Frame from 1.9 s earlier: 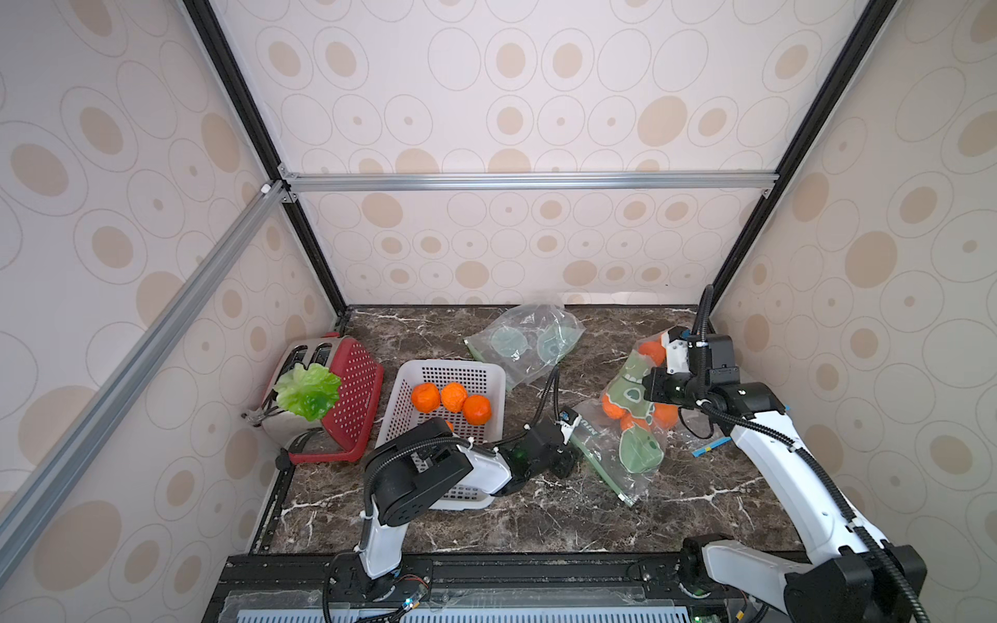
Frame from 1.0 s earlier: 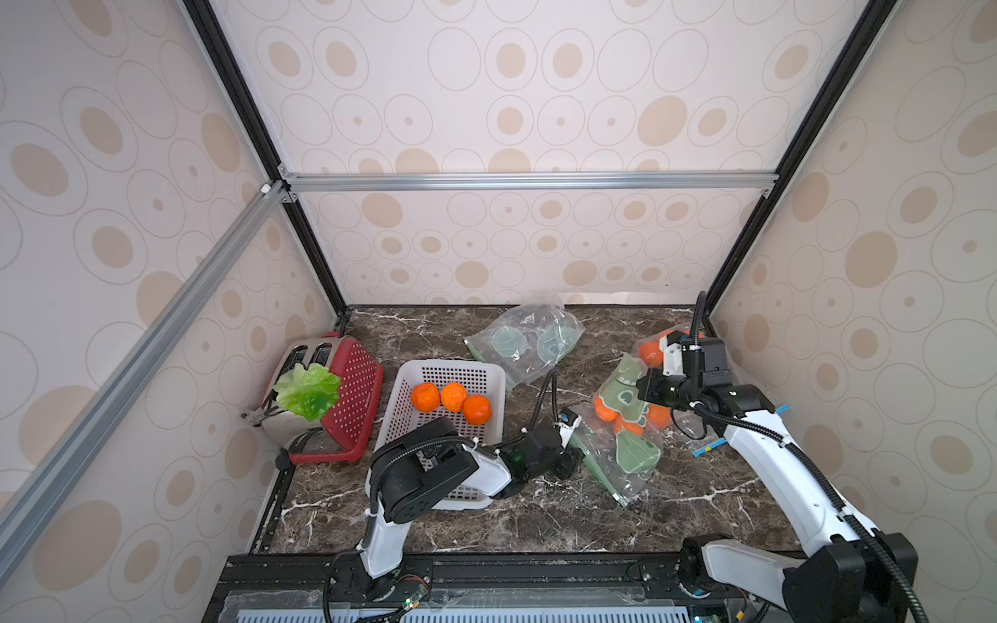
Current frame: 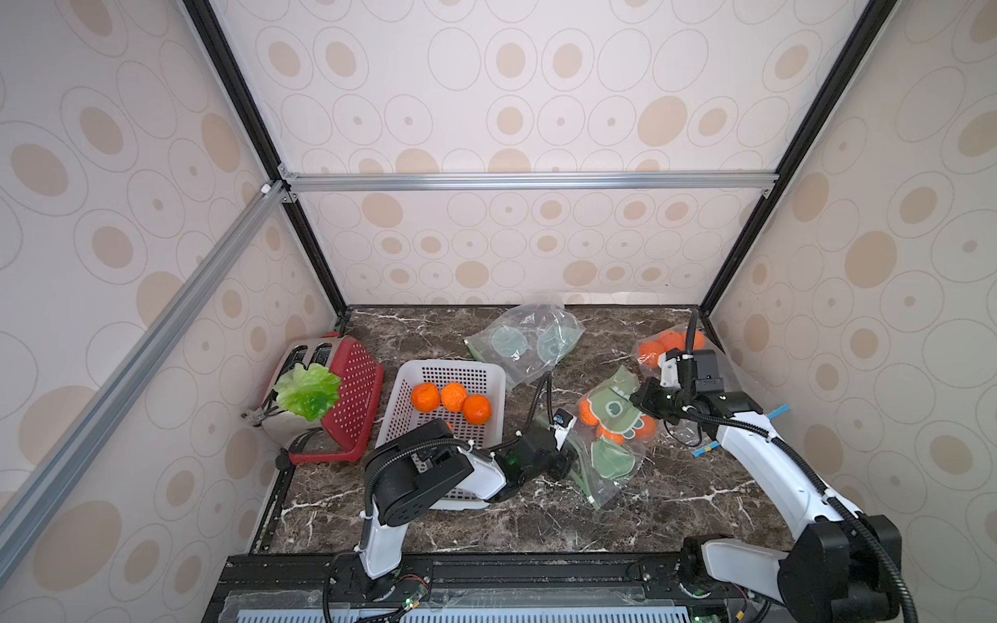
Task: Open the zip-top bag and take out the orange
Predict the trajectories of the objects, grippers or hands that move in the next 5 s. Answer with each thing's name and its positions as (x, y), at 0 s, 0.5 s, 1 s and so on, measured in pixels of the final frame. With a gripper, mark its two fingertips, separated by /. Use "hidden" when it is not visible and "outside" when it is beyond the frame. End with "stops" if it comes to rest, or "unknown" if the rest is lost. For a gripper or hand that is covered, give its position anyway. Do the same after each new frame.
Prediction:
orange: (611, 428) (609, 427) (608, 430) (606, 430) (622, 450) (608, 433) (604, 443) (603, 445) (604, 443) stops
orange: (618, 411) (617, 411) (614, 413) (628, 424) (631, 435) (626, 421) (616, 419) stops
orange: (425, 397) (429, 389) (441, 378) (422, 397) stops
orange: hidden (441, 427) (472, 430) (432, 458) hidden hidden hidden hidden (428, 452) hidden hidden
robot's left gripper: (560, 435)/(579, 449) (564, 426)/(582, 441) (560, 433)/(578, 449) (565, 425)/(584, 442) (565, 438)/(581, 453) (568, 439)/(582, 452) (569, 440)/(583, 453) (569, 444)/(585, 461) (585, 436)/(607, 462) (591, 435)/(614, 459) (596, 436)/(612, 453)

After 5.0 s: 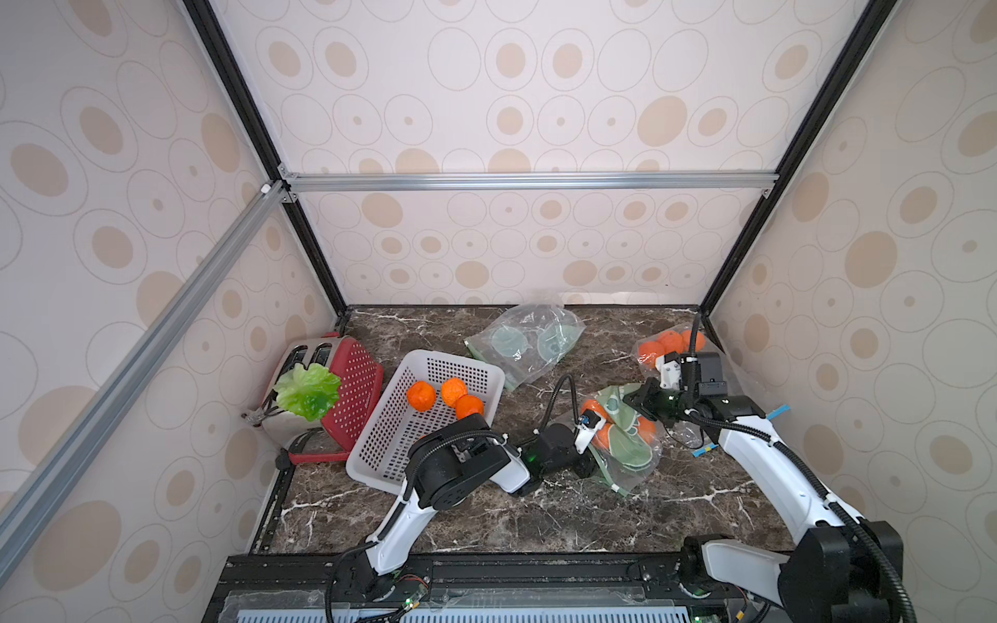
green-printed zip-top bag with oranges: (622, 438) (615, 441) (612, 448) (609, 452) stops
orange: (594, 416) (587, 421) (578, 454) (564, 467) (553, 470) (537, 463) (466, 386) (441, 413) stops
orange: (609, 438) (595, 442) (588, 428) (591, 433) (592, 429) stops
orange: (643, 430) (636, 439) (635, 444) stops
robot's left gripper: (596, 436)/(612, 453) (582, 443)/(597, 460) (567, 452)/(582, 469) (552, 463)/(567, 481) (541, 468)/(556, 487) (521, 458)/(538, 477) (448, 392)/(472, 398) (429, 413)/(452, 415) (420, 415)/(453, 417) (464, 404)/(489, 412) (542, 468)/(557, 485)
robot's right gripper: (625, 399)/(625, 399) (634, 395)/(634, 395) (644, 396)/(645, 397) (653, 395)/(654, 395) (653, 394)/(653, 394) stops

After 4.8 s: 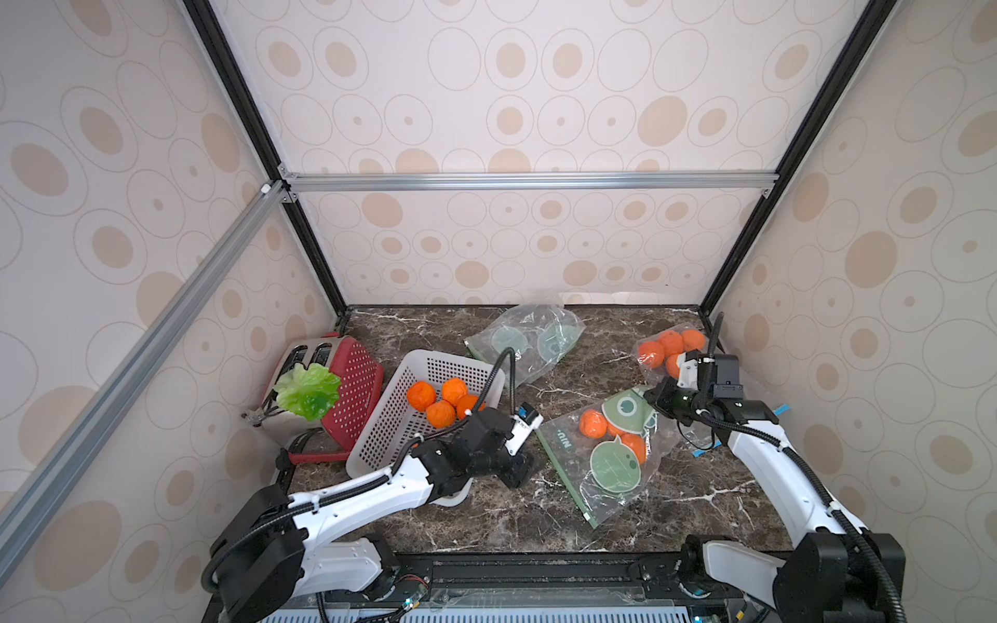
robot's left gripper: (525, 447)/(543, 464) (546, 477)/(559, 492) (550, 472)/(557, 479) (566, 458)/(572, 464) (544, 453)/(558, 465) (520, 423)/(539, 433) (497, 414)/(530, 429) (463, 416)/(498, 426) (462, 418)/(497, 428) (465, 420)/(500, 431) (515, 439)/(537, 455)
robot's right gripper: (646, 395)/(646, 395) (645, 395)/(646, 395) (644, 395)/(644, 395) (643, 396)/(644, 396) (644, 397)/(650, 401) (654, 404)/(676, 413) (604, 415)/(624, 413) (558, 466)/(573, 458) (553, 470)/(565, 463) (560, 464)/(560, 464) (557, 447)/(558, 447)

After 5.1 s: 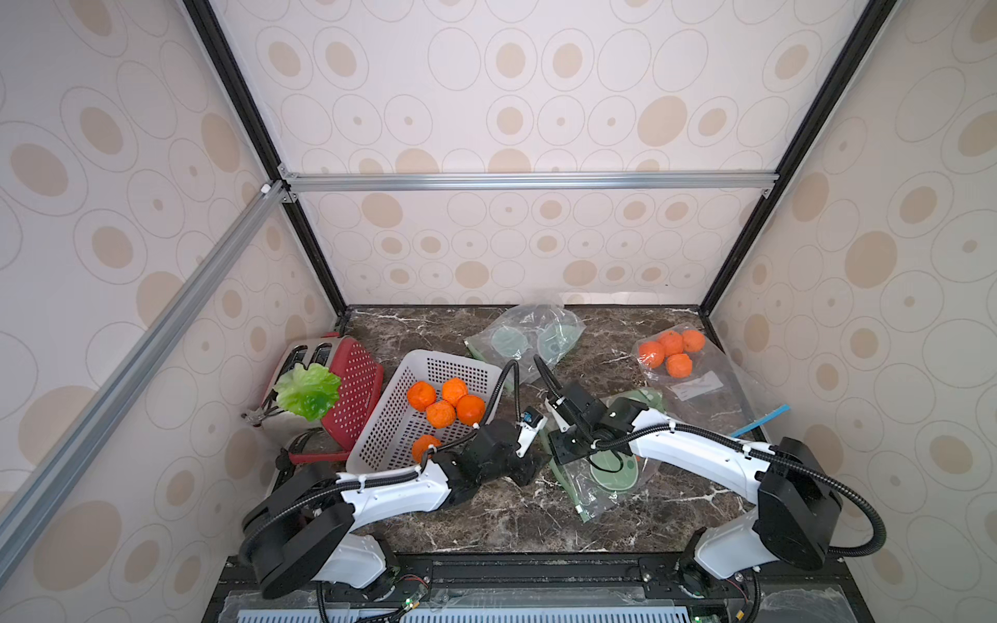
orange: hidden hidden hidden hidden (592, 430) (592, 431) (587, 437) (584, 441) (583, 441) (564, 448) (545, 455)
robot's left gripper: (532, 442)/(550, 458) (552, 446)/(567, 461) (563, 441)/(578, 456) (564, 434)/(587, 457) (567, 435)/(589, 458) (568, 435)/(591, 459) (568, 434)/(594, 460) (568, 436)/(595, 463) (575, 438)/(592, 456) (557, 448)/(574, 465) (534, 452)/(552, 469)
robot's right gripper: (557, 449)/(557, 449) (562, 446)/(562, 445) (559, 444)/(559, 444) (561, 441)/(562, 441) (598, 408)/(615, 409) (638, 410)/(654, 411) (621, 422)/(632, 424) (610, 432)/(620, 433) stops

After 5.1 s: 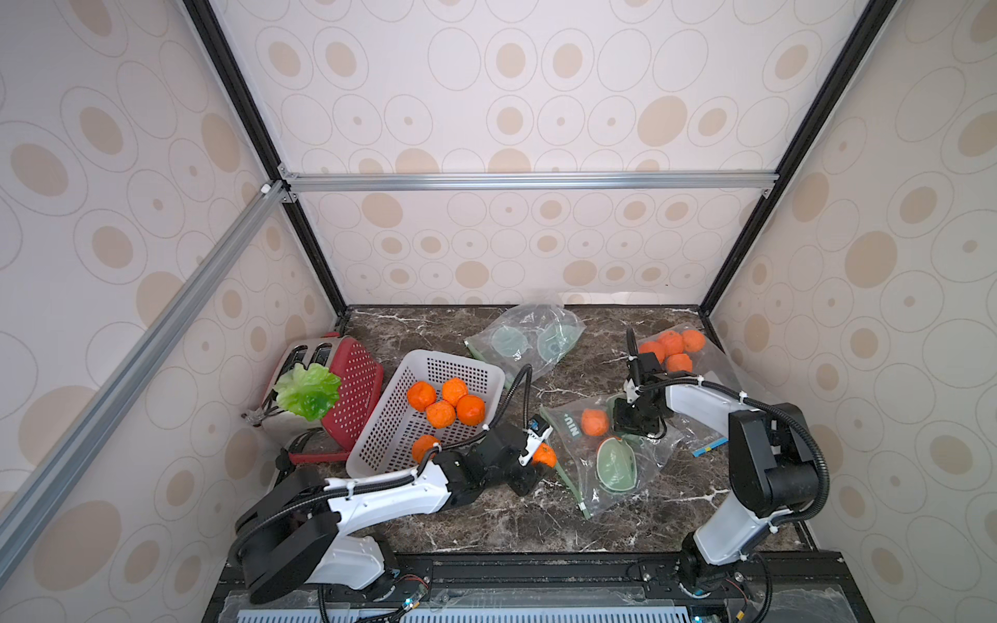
orange: (542, 456) (497, 427) hidden (453, 453) hidden (453, 453) hidden hidden hidden hidden hidden
orange: (594, 422) (594, 422) (594, 422) (594, 422) (594, 422) (594, 422) (594, 421) (589, 423) (581, 427) (580, 422) (565, 436)
orange: (615, 450) (615, 450) (615, 450) (615, 450) (615, 450) (615, 450) (612, 450) (609, 451) (606, 452) (608, 450) (594, 455)
robot's left gripper: (530, 452)/(548, 469) (460, 415)/(484, 423) (439, 424)/(464, 428) (460, 420)/(487, 428) (535, 464)/(545, 472) (556, 458)/(561, 462) (561, 442)/(580, 459) (558, 429)/(587, 452) (560, 435)/(587, 460) (557, 433)/(584, 458) (543, 428)/(573, 450)
robot's right gripper: (615, 428)/(624, 430) (614, 427)/(623, 429) (613, 425)/(622, 427) (613, 425)/(622, 427) (613, 425)/(622, 427) (613, 424)/(622, 427) (612, 425)/(621, 427) (602, 429)/(610, 431) (591, 431)/(599, 432) (585, 406)/(592, 407) (574, 431)/(580, 432)

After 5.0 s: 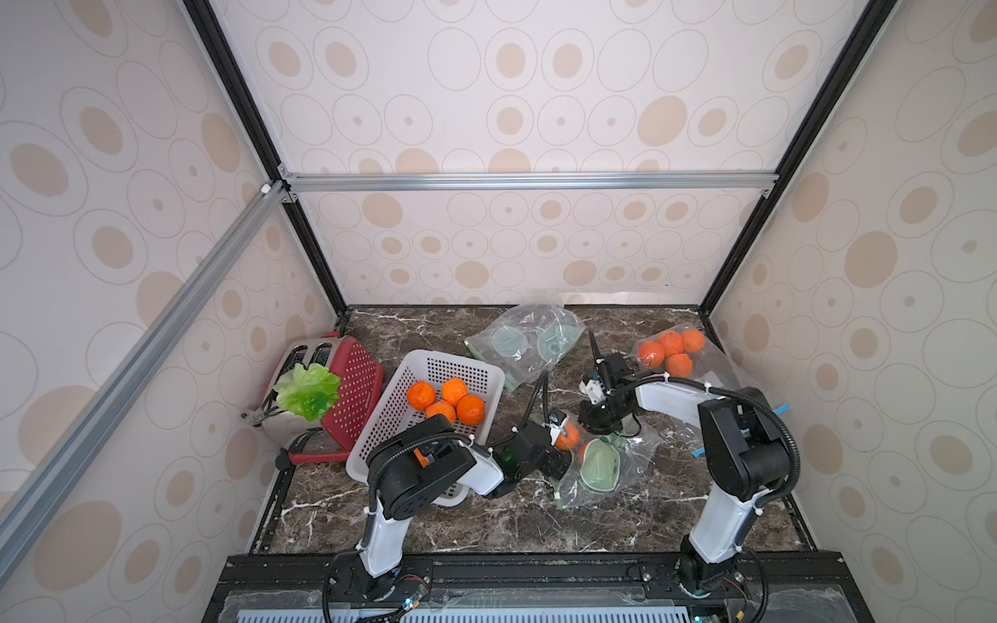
white perforated basket: (427, 425) (427, 425) (427, 425) (427, 425) (427, 425) (427, 425) (427, 425) (427, 425) (448, 419) (474, 411) (463, 401)
orange: (441, 414) (441, 414) (441, 414) (441, 414) (441, 414) (441, 414) (441, 414) (441, 414) hidden hidden (475, 396)
orange: (565, 436) (557, 436) (553, 437) (547, 445) hidden hidden hidden hidden hidden hidden hidden
orange: (421, 396) (421, 396) (421, 396) (421, 396) (421, 396) hidden hidden (421, 396) (444, 389) (474, 382) (467, 372)
orange: (453, 391) (453, 391) (453, 391) (453, 391) (453, 391) (453, 391) (453, 391) (453, 391) (476, 389) (505, 386) (496, 377)
orange: (470, 410) (470, 410) (470, 410) (470, 410) hidden (470, 410) (470, 410) (470, 410) hidden hidden (502, 397)
orange: (421, 452) (421, 452) hidden (421, 452) hidden hidden hidden (424, 458) (440, 441) (460, 419) (449, 409)
robot's left gripper: (543, 428)/(573, 450) (542, 423)/(571, 443) (550, 422)/(570, 436) (544, 433)/(563, 448) (489, 417)/(513, 428) (404, 412)/(429, 410) (390, 416)/(420, 411) (419, 413)/(447, 411) (522, 440)/(537, 452) (515, 427)/(528, 434) (515, 422)/(529, 432)
robot's right gripper: (574, 431)/(580, 432) (570, 435)/(576, 435) (571, 434)/(577, 435) (587, 428)/(593, 429) (589, 427)/(596, 428) (590, 427)/(596, 428) (589, 428)/(596, 429) (589, 425)/(596, 426) (589, 417)/(596, 418) stops

